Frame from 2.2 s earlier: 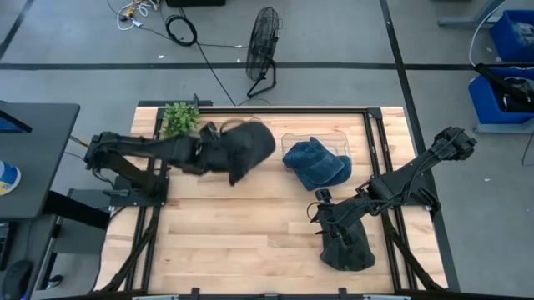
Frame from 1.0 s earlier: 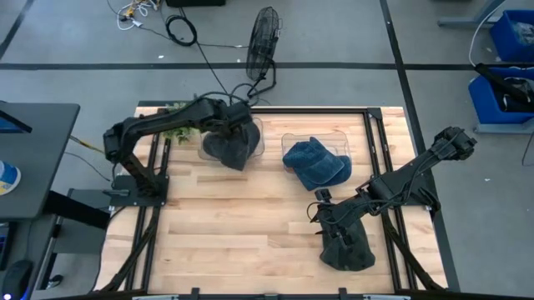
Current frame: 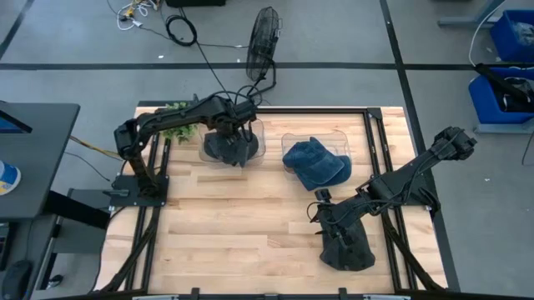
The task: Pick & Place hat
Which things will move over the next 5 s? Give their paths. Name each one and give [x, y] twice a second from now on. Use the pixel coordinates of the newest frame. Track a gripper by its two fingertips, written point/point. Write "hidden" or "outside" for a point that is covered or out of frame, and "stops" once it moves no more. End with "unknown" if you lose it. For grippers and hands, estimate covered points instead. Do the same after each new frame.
black baseball cap: [346, 243] [346, 243] [346, 243] [346, 243] [340, 241] [319, 229] [285, 183] [269, 144] [255, 143] [240, 143] [234, 142]
robot's left gripper: [227, 132]/[232, 139] [232, 129]/[237, 135] [236, 134]/[240, 140] [237, 136]/[241, 143] [237, 136]/[241, 143] [237, 136]/[241, 143] [237, 137]/[241, 144] [228, 129]/[233, 137] [218, 121]/[223, 128] stops
robot's right gripper: [315, 234]/[311, 223] [329, 233]/[324, 222] [335, 243]/[330, 233] [337, 246]/[332, 237] [336, 238]/[335, 234] [314, 233]/[314, 232] [285, 179]/[285, 178] [268, 131]/[268, 131] [241, 117]/[241, 117] [239, 131]/[239, 131] [239, 132]/[240, 128]

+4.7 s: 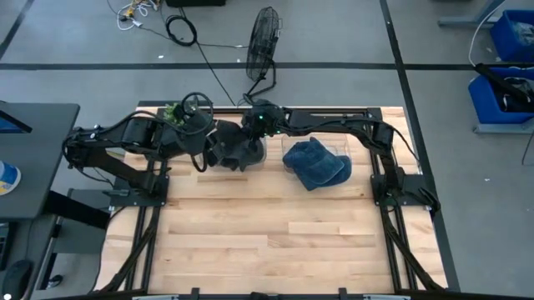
robot's left gripper: [217, 121]/[222, 129] [217, 121]/[222, 129] [211, 116]/[216, 122] [237, 126]/[239, 128] [222, 149]/[222, 149] [222, 148]/[222, 148] [215, 132]/[215, 132] [188, 132]/[188, 132] [197, 147]/[198, 147] [204, 154]/[204, 155] [196, 150]/[196, 151]
robot's right gripper: [240, 132]/[240, 131] [239, 127]/[241, 121] [276, 117]/[279, 108] [306, 124]/[306, 123] [306, 134]/[306, 134] [304, 133]/[304, 132] [320, 130]/[320, 129] [342, 134]/[342, 134] [339, 151]/[339, 151] [337, 160]/[337, 160] [347, 157]/[347, 157]

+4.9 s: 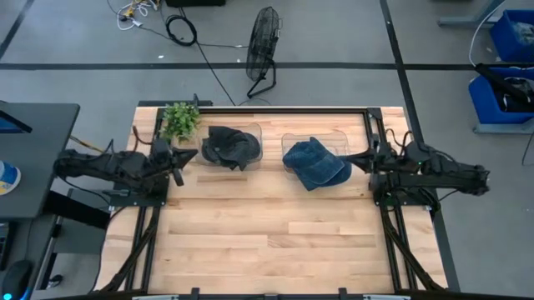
robot's left gripper: [198, 151]/[198, 151] [198, 150]/[198, 151] [205, 161]/[205, 161] [205, 161]/[205, 161] [208, 164]/[208, 165] stops
robot's right gripper: [345, 158]/[345, 158] [343, 156]/[343, 155] [338, 162]/[338, 162] [333, 166]/[333, 166] [332, 170]/[332, 170] stops

